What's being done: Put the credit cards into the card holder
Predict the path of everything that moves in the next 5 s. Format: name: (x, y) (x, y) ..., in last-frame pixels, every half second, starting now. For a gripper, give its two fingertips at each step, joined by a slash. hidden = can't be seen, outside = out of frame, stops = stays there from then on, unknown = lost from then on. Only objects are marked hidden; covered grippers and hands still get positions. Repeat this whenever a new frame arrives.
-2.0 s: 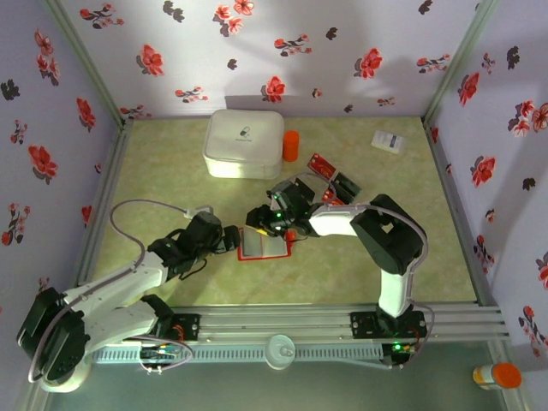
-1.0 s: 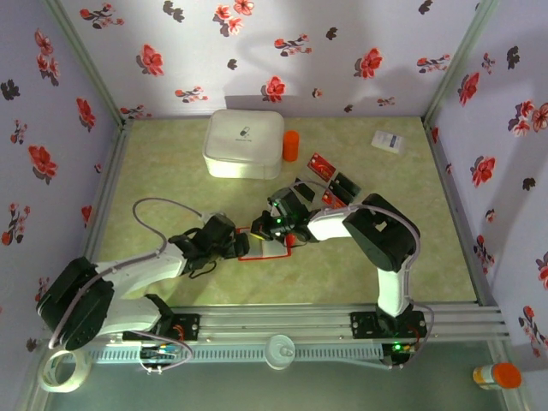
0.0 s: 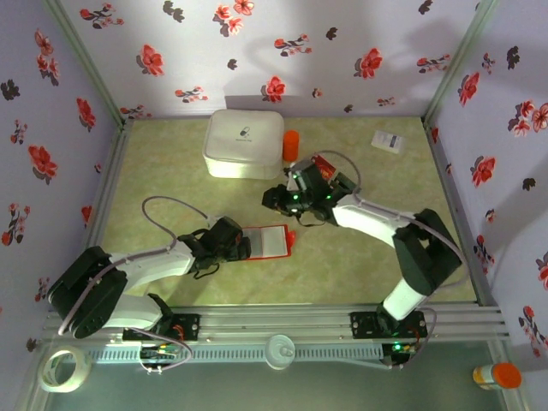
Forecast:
red VIP credit card: hidden (334, 202) (334, 202) (334, 202) (334, 202) (330, 196) (304, 194) (280, 218) (273, 227) (269, 230) (269, 231)
robot's right gripper: (263, 202)/(269, 205) (310, 200)/(322, 200) (328, 200)/(340, 196) (334, 200)/(343, 196) (334, 201)/(337, 200) (330, 193)/(330, 193) (307, 194)/(307, 194) (282, 218)/(282, 218) (275, 228)/(276, 228) (272, 231)/(273, 231) (272, 231)/(273, 232)

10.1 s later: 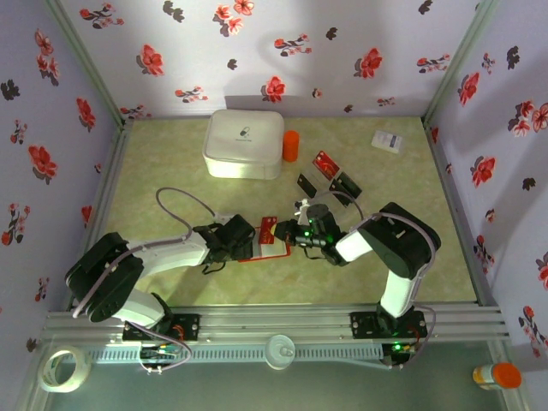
red VIP credit card: (268, 230) (267, 234) (266, 237) (265, 238) stops
robot's right gripper: (272, 231)/(272, 231) (272, 234)/(272, 234) (271, 237)/(271, 237) (270, 238)/(270, 238) (270, 240)/(270, 240) (271, 241)/(271, 241) (271, 242)/(271, 242) (270, 242)/(270, 242) (265, 241)/(271, 242) (271, 242)/(281, 243) (273, 242)/(277, 242)

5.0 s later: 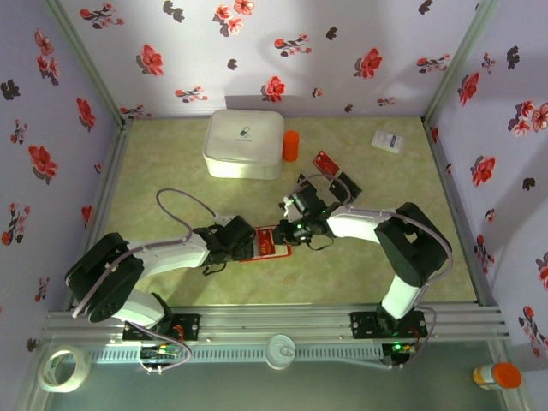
red VIP credit card: (266, 241) (262, 242) (257, 243) (257, 243) (257, 243) (255, 244) stops
robot's left gripper: (218, 249)/(246, 247) (218, 249)/(246, 247) (216, 250)/(244, 248) (207, 250)/(236, 246) (205, 253)/(234, 250) stops
robot's right gripper: (273, 242)/(277, 242) (267, 244)/(270, 244) (261, 245)/(264, 245) (261, 239)/(266, 239) (262, 239)/(266, 239) (261, 240)/(263, 240) (256, 241)/(259, 241) (256, 240)/(259, 240) (259, 240)/(262, 240) (257, 242)/(259, 242) (254, 242)/(259, 242)

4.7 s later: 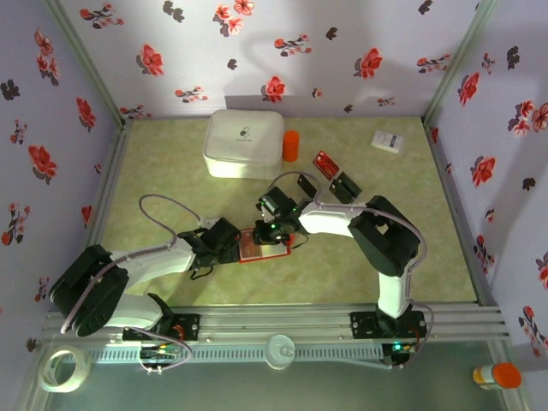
robot's left gripper: (203, 253)/(231, 249) (203, 253)/(231, 249) (200, 241)/(231, 236) (212, 233)/(242, 228) (229, 239)/(259, 236) (231, 241)/(261, 237) (231, 243)/(260, 240) (231, 245)/(260, 241) (231, 243)/(261, 239) (226, 246)/(255, 242) (220, 249)/(249, 244)
robot's right gripper: (256, 242)/(259, 242) (254, 238)/(261, 237) (269, 220)/(278, 220) (279, 219)/(283, 219) (279, 228)/(281, 228) (278, 232)/(281, 232) (273, 235)/(275, 235) (272, 236)/(274, 236) (267, 235)/(268, 235) (261, 237)/(263, 237) (254, 237)/(256, 237)

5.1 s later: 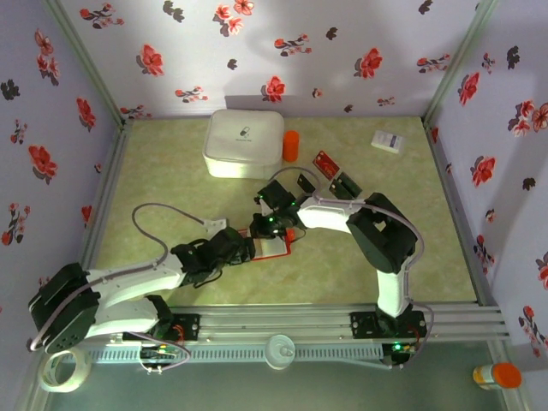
robot's right gripper: (252, 236)/(254, 236) (242, 237)/(244, 237) (225, 220)/(227, 221) (261, 205)/(264, 205) (273, 225)/(275, 225) (272, 234)/(274, 234) (261, 236)/(262, 236) (258, 235)/(260, 235) (257, 234)/(259, 234) (256, 234)/(257, 235) (254, 230)/(261, 231)

